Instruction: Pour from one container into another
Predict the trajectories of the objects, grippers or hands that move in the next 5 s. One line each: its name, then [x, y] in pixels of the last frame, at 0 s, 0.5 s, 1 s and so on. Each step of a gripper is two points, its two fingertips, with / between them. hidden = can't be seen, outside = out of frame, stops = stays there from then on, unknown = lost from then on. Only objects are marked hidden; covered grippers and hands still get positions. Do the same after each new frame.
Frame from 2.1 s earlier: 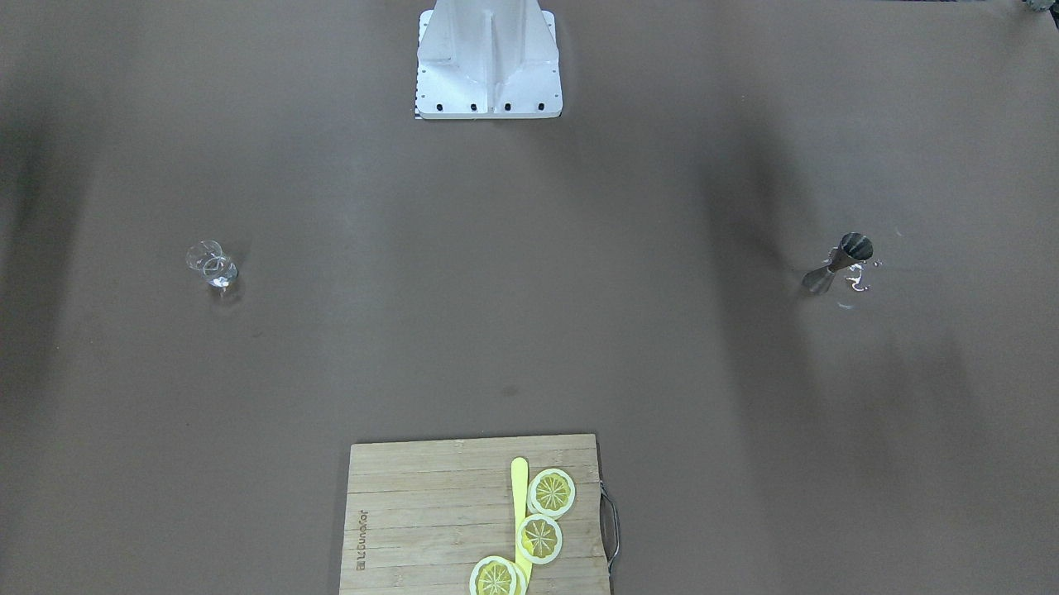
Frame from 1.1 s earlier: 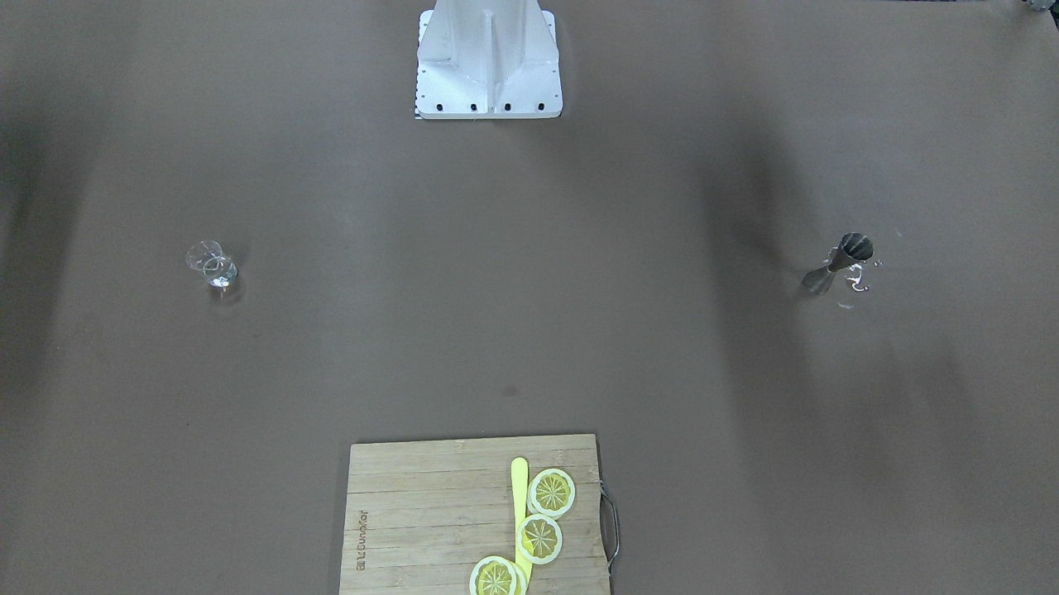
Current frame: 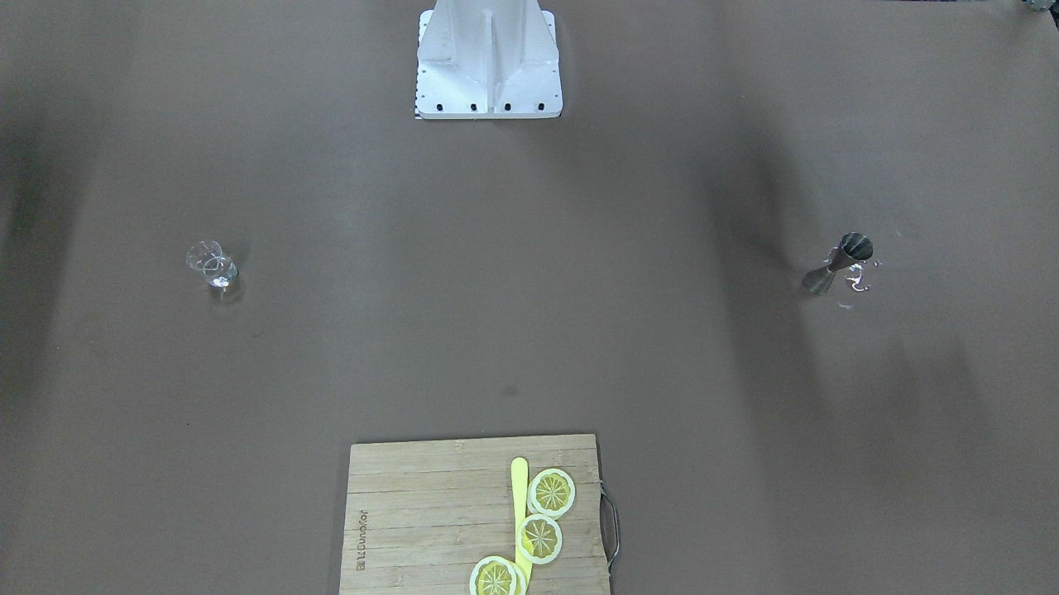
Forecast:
robot's left gripper: outside outside outside outside outside outside/[1043, 250] [1017, 257]/[957, 265] [991, 257]/[932, 271] [961, 250]/[907, 266] [933, 245]/[878, 259] [893, 240]/[837, 250]
robot's right gripper: outside outside outside outside outside outside [101, 225]/[32, 251] [165, 222]/[97, 249] [183, 209]/[124, 238] [208, 220]/[153, 251] [218, 225]/[161, 255]

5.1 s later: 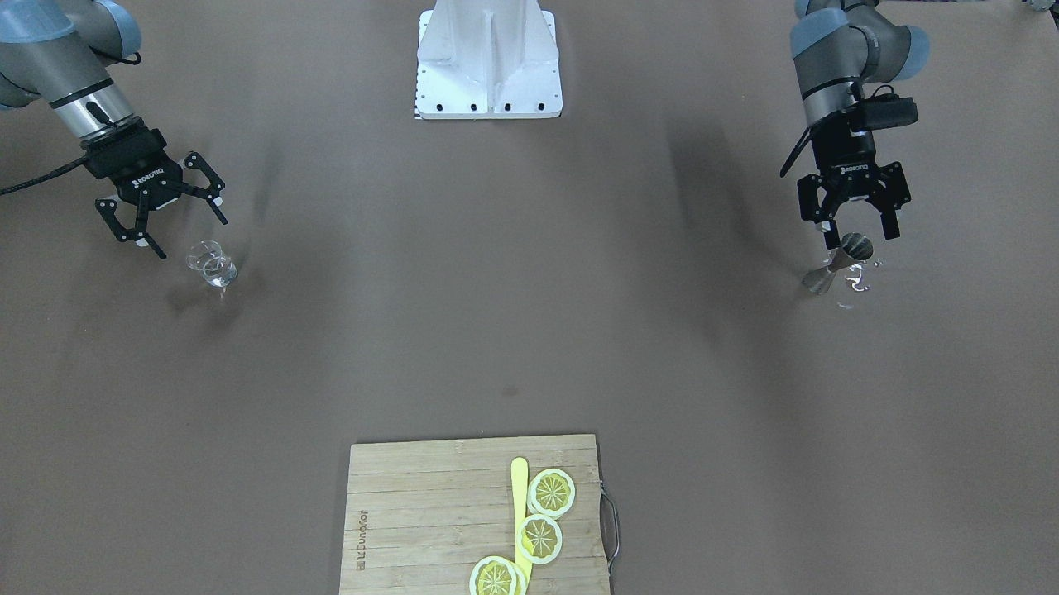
small clear glass measuring cup: [213, 264] [213, 264] [213, 264] [213, 264] [213, 264] [213, 262] [168, 269] [131, 276] hidden hidden hidden
steel double-cone jigger: [837, 264] [837, 264] [837, 264] [837, 264] [837, 264] [837, 264] [837, 264] [837, 263] [837, 260] [831, 256] [791, 245]
robot's left gripper: [892, 240]/[837, 249] [897, 240]/[842, 248] [888, 248]/[835, 255] [878, 261]/[826, 269] [872, 267]/[820, 274] [860, 269]/[816, 275] [847, 276]/[822, 279] [848, 278]/[825, 281] [843, 279]/[831, 280] [838, 272]/[826, 274] [808, 264]/[795, 265]
robot's right gripper: [222, 226]/[166, 256] [235, 246]/[184, 277] [242, 249]/[194, 279] [239, 253]/[196, 280] [236, 258]/[203, 280] [234, 261]/[207, 278] [212, 263]/[185, 282] [90, 263]/[56, 289] outside outside [49, 236]/[14, 268]

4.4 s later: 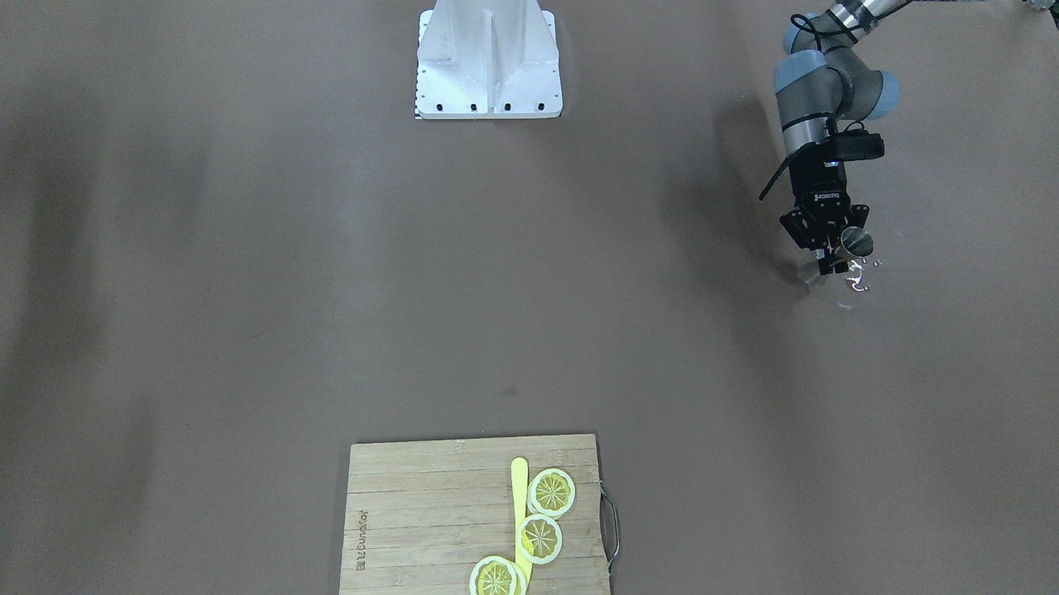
small clear glass measuring cup: hidden hidden [81, 235] [97, 224] [128, 205] [175, 203] [224, 205] [274, 206] [283, 207] stops
steel double-cone jigger: [837, 258] [797, 247] [757, 235] [680, 223] [567, 210] [505, 227] [452, 249] [399, 270] [378, 268] [365, 261] [355, 255]
robot's left gripper: [840, 274]/[828, 275] [814, 266]/[802, 267] [769, 256]/[755, 255] [676, 242]/[663, 238] [561, 231]/[552, 224] [482, 259]/[476, 250] [436, 287]/[434, 276] [395, 296]/[395, 285] [362, 282]/[363, 270] [356, 279]/[356, 267] [352, 274]/[352, 262]
robot's right gripper: outside [41, 236]/[5, 267] [87, 234]/[56, 267] [124, 216]/[97, 250] [156, 198]/[133, 233] [227, 191]/[211, 225] [281, 184]/[270, 218] [301, 199]/[291, 233] [302, 214]/[291, 247] [301, 209]/[291, 242] [297, 201]/[286, 233]

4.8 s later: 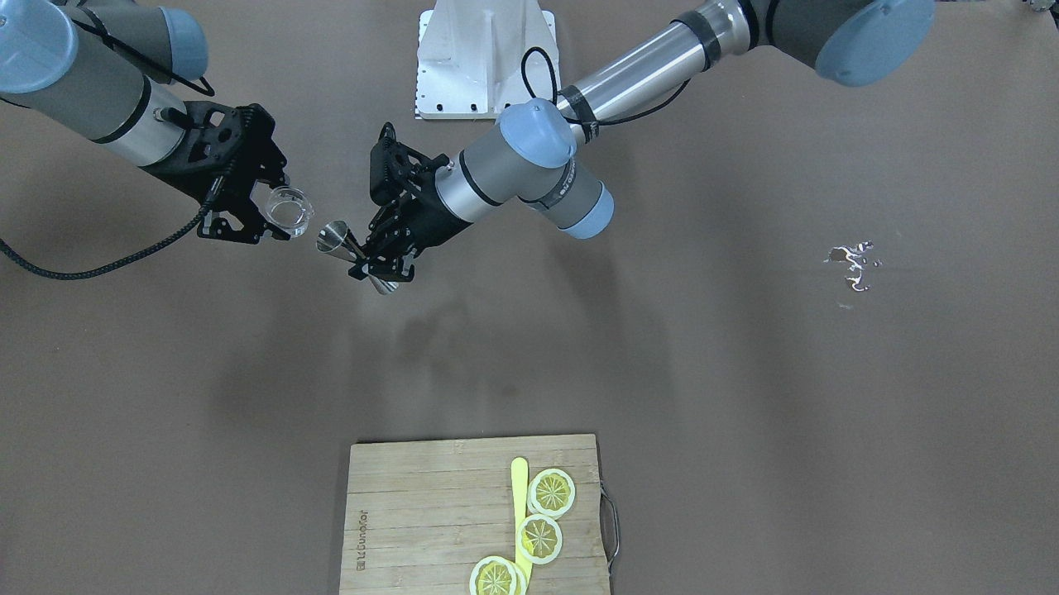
steel double-cone jigger: [356, 256] [354, 253] [352, 250] [350, 247] [349, 245] [348, 243] [347, 242] [346, 241] stops
robot's left gripper: [354, 276]/[354, 265] [349, 268]/[350, 257] [347, 266]/[348, 255] [347, 265]/[348, 254] [345, 264]/[346, 252] [344, 263]/[345, 251] [343, 260]/[343, 249] [341, 258]/[342, 246] stops
robot's right gripper: [298, 205]/[287, 237] [293, 199]/[281, 232] [294, 198]/[280, 231] [302, 194]/[288, 226] [301, 189]/[286, 221] [299, 186]/[283, 217] [295, 182]/[279, 213] stops

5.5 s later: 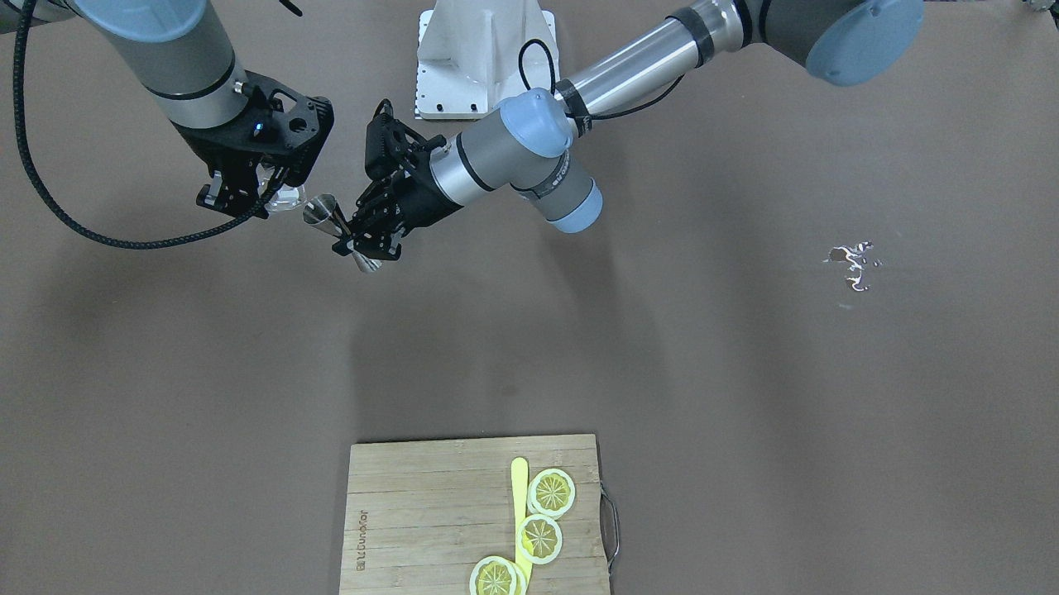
small clear glass measuring cup: [280, 190] [233, 190] [173, 205] [112, 223] [76, 260] [69, 291] [96, 302] [149, 300] [178, 299] [185, 298] [192, 298]
steel double-cone jigger: [342, 233] [340, 230] [337, 224] [335, 217] [357, 213] [404, 214] [466, 215] [530, 211] [582, 219] [624, 235] [666, 253]
robot's left gripper: [337, 252]/[338, 241] [335, 250]/[336, 239] [331, 243]/[332, 232] [330, 238]/[331, 226] [346, 234]/[347, 222] [392, 235]/[391, 224] [460, 240]/[457, 229] [526, 236]/[521, 225] [574, 238]/[566, 227] [612, 252]/[600, 243] [658, 284]/[643, 276]
robot's right gripper: [279, 183]/[263, 215] [240, 183]/[222, 215] [197, 191]/[178, 223] [136, 209]/[114, 239] [95, 258]/[69, 286] [87, 288]/[59, 314] [121, 305]/[93, 330] [183, 301]/[158, 325] [204, 293]/[182, 317] [208, 292]/[187, 316] [212, 291]/[190, 315]

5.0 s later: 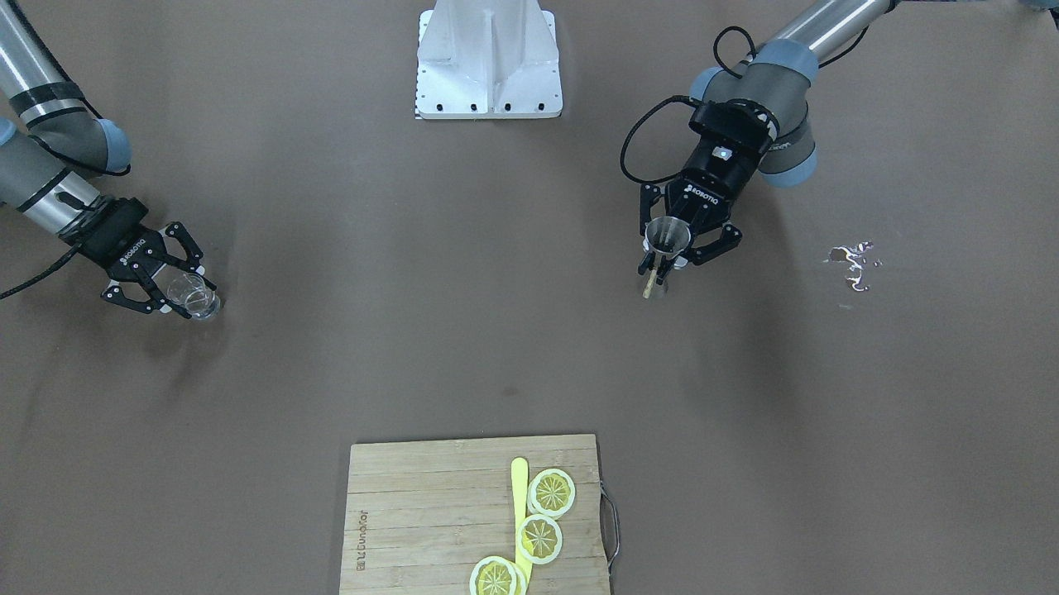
steel double-cone jigger: [664, 251] [708, 289] [756, 306] [788, 316] [817, 326] [854, 335] [867, 341] [871, 345] [873, 349] stops
robot's left gripper: [655, 281]/[640, 273] [705, 318]/[689, 313] [754, 336]/[737, 334] [805, 340]/[789, 341] [827, 348]/[813, 352] [862, 355]/[849, 361] [895, 349]/[885, 357] [896, 352]/[888, 360] [881, 363]/[873, 371] stops
robot's right gripper: [212, 291]/[190, 315] [216, 276]/[176, 320] [205, 273]/[164, 318] [131, 265]/[82, 309] [33, 274]/outside outside outside outside outside outside outside

